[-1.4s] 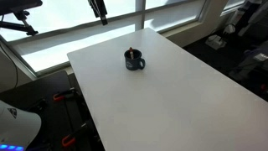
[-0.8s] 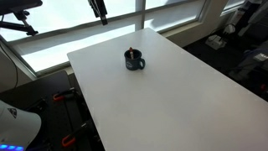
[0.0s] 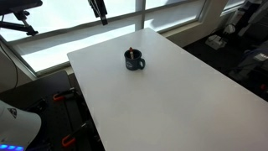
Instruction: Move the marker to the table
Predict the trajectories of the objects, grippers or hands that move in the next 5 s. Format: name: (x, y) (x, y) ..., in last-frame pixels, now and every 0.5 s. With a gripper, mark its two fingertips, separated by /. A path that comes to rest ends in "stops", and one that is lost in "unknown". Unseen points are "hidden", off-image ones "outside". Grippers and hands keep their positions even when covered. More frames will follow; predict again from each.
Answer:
gripper: (106, 24)/(98, 17) (106, 24)/(98, 17) (106, 24)/(98, 17) (106, 24)/(98, 17) (106, 24)/(98, 17) (106, 24)/(98, 17) (106, 24)/(98, 17) (107, 27)/(100, 19) (120, 30)/(113, 22) (127, 33)/(119, 24) (129, 35)/(121, 27)

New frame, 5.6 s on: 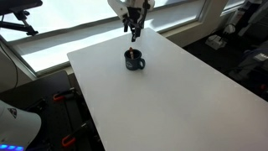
gripper: (133, 41)/(126, 32) (134, 42)/(127, 33) (134, 47)/(127, 38) (133, 51)/(127, 42) (132, 52)/(127, 45) (132, 52)/(127, 44) (134, 53)/(128, 43) (133, 53)/(128, 46) (132, 52)/(129, 49) (133, 49)/(132, 48) (133, 49)/(132, 48)

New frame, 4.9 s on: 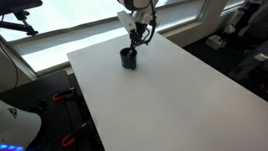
orange-capped marker: (129, 54) (129, 54) (130, 55) (130, 55) (129, 53) (129, 53) (129, 56) (131, 58) stops
gripper: (133, 49)/(132, 47) (133, 51)/(131, 47) (134, 56)/(128, 47) (132, 56)/(128, 49) (131, 53)/(129, 50) (131, 53)/(129, 50) (133, 53)/(131, 50) (136, 49)/(134, 46) (136, 51)/(132, 45) (136, 54)/(131, 44) (136, 55)/(131, 45)

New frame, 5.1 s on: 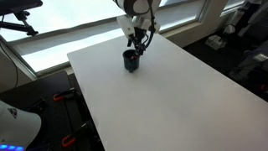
gripper: (135, 57)/(129, 47) (134, 59)/(128, 50) (136, 58)/(130, 48) (139, 52)/(133, 42) (138, 56)/(133, 45) (137, 62)/(133, 50) (136, 63)/(132, 52) (134, 62)/(133, 57) (136, 65)/(132, 54) (142, 65)/(136, 54) (141, 64)/(138, 56)

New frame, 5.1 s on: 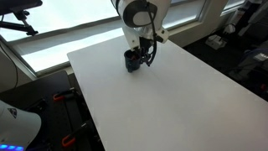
gripper: (141, 64)/(138, 57) (141, 64)/(138, 56) (141, 62)/(135, 51) (138, 60)/(134, 48) (136, 62)/(133, 50) (131, 62)/(129, 50) (131, 63)/(128, 51) (134, 65)/(130, 52) (134, 65)/(130, 53) (136, 65)/(132, 52) (138, 63)/(134, 51)

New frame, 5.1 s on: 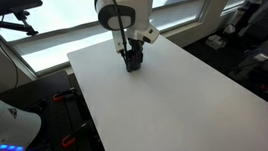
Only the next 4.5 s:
orange-capped marker: (133, 59) (133, 59) (133, 59) (133, 59) (133, 59) (134, 58) (135, 57) (141, 49) (148, 41) (151, 44)
gripper: (138, 63)/(134, 51) (138, 62)/(133, 50) (136, 61)/(133, 52) (136, 61)/(133, 54) (136, 59)/(135, 56) (136, 59)/(135, 56) (137, 58)/(136, 55) (144, 52)/(143, 49) (152, 40)/(151, 37) (155, 40)/(154, 37)

